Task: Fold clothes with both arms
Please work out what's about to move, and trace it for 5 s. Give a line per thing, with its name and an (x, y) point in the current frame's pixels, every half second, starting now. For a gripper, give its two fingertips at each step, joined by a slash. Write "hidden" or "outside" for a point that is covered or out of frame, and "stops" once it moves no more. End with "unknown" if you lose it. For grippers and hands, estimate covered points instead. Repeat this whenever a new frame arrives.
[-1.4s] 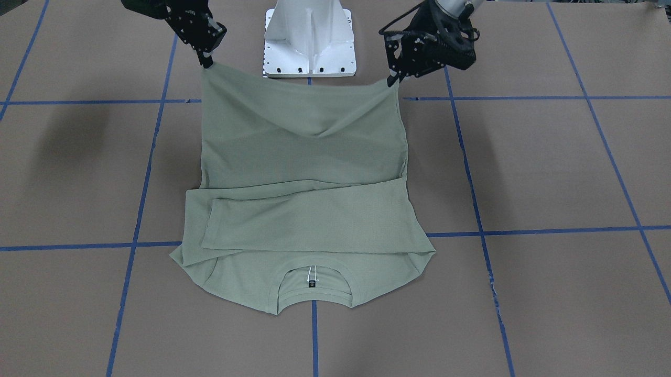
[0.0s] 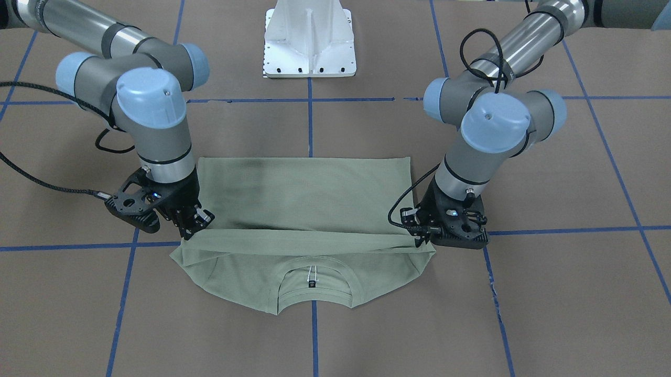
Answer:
green long-sleeve shirt: (304, 225) (304, 225) (304, 226) (304, 226) (304, 226) (304, 226) (304, 226) (304, 226) (329, 235) (361, 246) (376, 254)
robot's left gripper: (421, 253)/(419, 253) (416, 257)/(415, 257) (418, 255)/(411, 254) (435, 228)/(398, 220) (410, 174)/(377, 166) (414, 170)/(381, 163) (410, 168)/(382, 163) (396, 167)/(395, 167) (426, 187)/(426, 187) (500, 242)/(499, 242) (535, 298)/(533, 297)
robot's right gripper: (187, 248)/(187, 248) (186, 264)/(185, 264) (192, 267)/(180, 261) (203, 268)/(168, 255) (204, 267)/(166, 254) (204, 267)/(166, 253) (203, 267)/(166, 253) (203, 267)/(166, 253) (203, 267)/(165, 253) (203, 266)/(166, 253) (209, 264)/(171, 251)

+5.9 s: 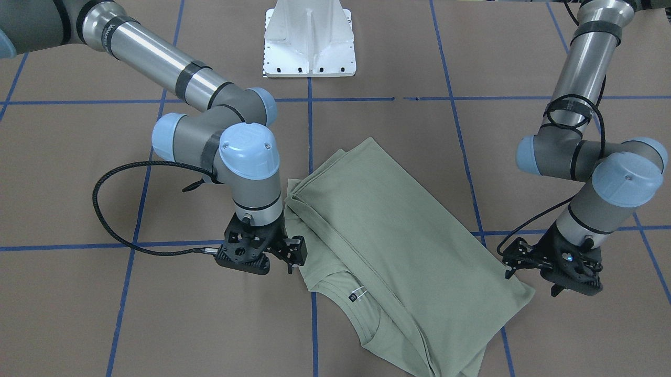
green long-sleeve shirt: (402, 268) (402, 268) (402, 268) (402, 268) (402, 268) (400, 267) (384, 257) (368, 246) (347, 232) (325, 218) (325, 218)
robot's right gripper: (300, 273)/(260, 266) (317, 269)/(279, 264) (323, 267)/(286, 264) (323, 267)/(290, 264) (317, 268)/(302, 267) (318, 266)/(315, 266) (319, 247)/(318, 247) (287, 193)/(286, 193) (257, 152)/(256, 151) (238, 181)/(237, 181) (245, 197)/(230, 194)

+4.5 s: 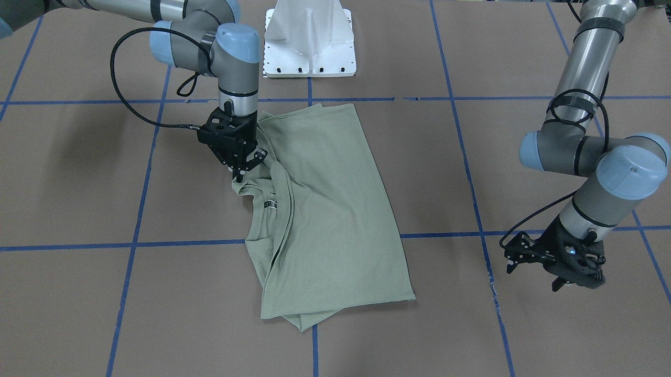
robot's left gripper: (551, 288)/(509, 271) (550, 288)/(508, 271) (551, 287)/(509, 270) (552, 285)/(511, 269) (552, 285)/(510, 269) (550, 283)/(510, 267) (551, 282)/(511, 266) (551, 282)/(510, 266) (550, 282)/(509, 266) (533, 267)/(494, 253) (465, 190)/(433, 180)
robot's right gripper: (238, 181)/(237, 181) (245, 197)/(230, 194) (263, 175)/(226, 169) (293, 183)/(255, 180) (295, 207)/(255, 207) (304, 213)/(265, 213) (296, 195)/(260, 195) (272, 187)/(236, 189) (217, 196)/(179, 201) (232, 197)/(191, 202) (243, 176)/(204, 179)

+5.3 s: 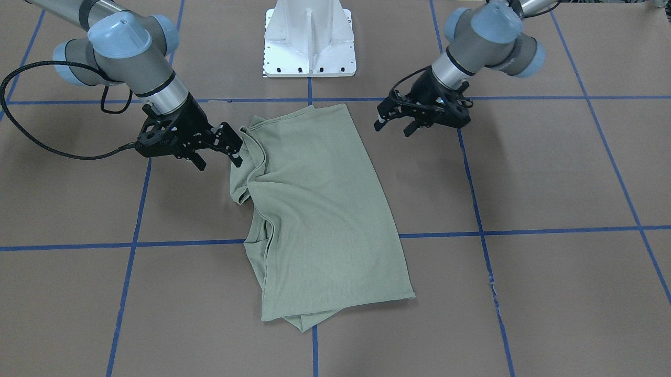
robot's left gripper: (406, 138)/(378, 132) (360, 106)/(333, 105) (351, 101)/(327, 102) (349, 104)/(328, 105) (348, 107)/(328, 108) (349, 109)/(329, 110) (348, 109)/(330, 111) (347, 110)/(329, 112) (339, 112)/(334, 112) stops
robot's right gripper: (239, 166)/(206, 170) (237, 164)/(205, 167) (238, 163)/(206, 167) (239, 163)/(207, 167) (239, 163)/(207, 167) (239, 163)/(207, 167) (239, 163)/(207, 167) (238, 163)/(206, 167) (239, 163)/(207, 166) (258, 159)/(229, 155) (274, 148)/(244, 142)

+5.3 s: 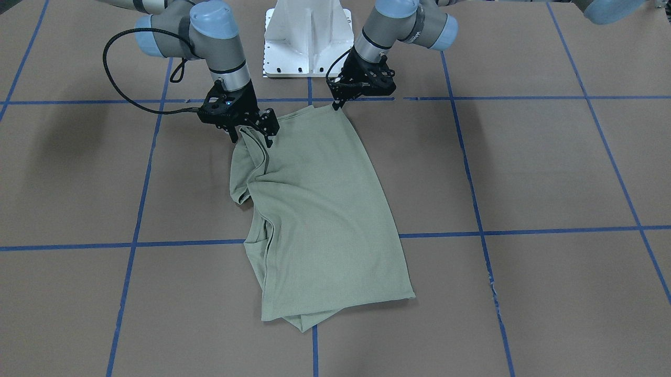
green long-sleeve shirt: (324, 218) (324, 218) (324, 218) (324, 218) (324, 218) (324, 218) (306, 188) (294, 172) (292, 178) (290, 184) (289, 189)
robot's left gripper: (335, 109)/(334, 109) (336, 110)/(335, 110) (335, 109)/(334, 109) (336, 109)/(335, 109) (336, 109)/(335, 109) (335, 109)/(334, 109) (335, 91)/(334, 91) (341, 40)/(340, 39) (342, 81)/(340, 80) (348, 140)/(346, 140) (347, 168)/(346, 168)
robot's right gripper: (269, 147)/(237, 143) (265, 147)/(233, 144) (264, 147)/(232, 144) (264, 148)/(232, 146) (258, 150)/(240, 149) (253, 150)/(250, 149) (249, 120)/(246, 120) (233, 57)/(230, 56) (234, 91)/(230, 91) (244, 154)/(241, 153) (250, 201)/(247, 200)

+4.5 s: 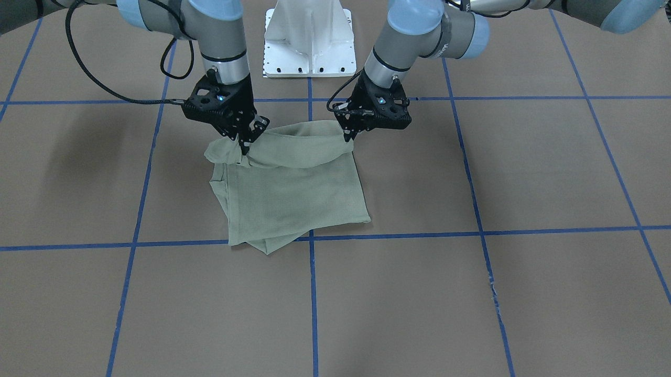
green long-sleeve shirt: (290, 184) (289, 189) (287, 194) stops
robot's left gripper: (348, 140)/(346, 140) (347, 168)/(346, 168) (353, 184)/(352, 184) (362, 185)/(346, 185) (376, 185)/(341, 181) (379, 186)/(344, 182) (379, 184)/(343, 180) (377, 181)/(342, 176) (377, 176)/(342, 170) (365, 172)/(330, 171) (369, 196)/(334, 200)
robot's right gripper: (244, 154)/(241, 153) (250, 201)/(247, 200) (244, 216)/(241, 215) (259, 228)/(243, 224) (283, 206)/(245, 198) (285, 166)/(248, 166) (286, 183)/(249, 183) (280, 230)/(242, 229) (252, 283)/(209, 281) (229, 300)/(179, 303) (224, 298)/(174, 302)

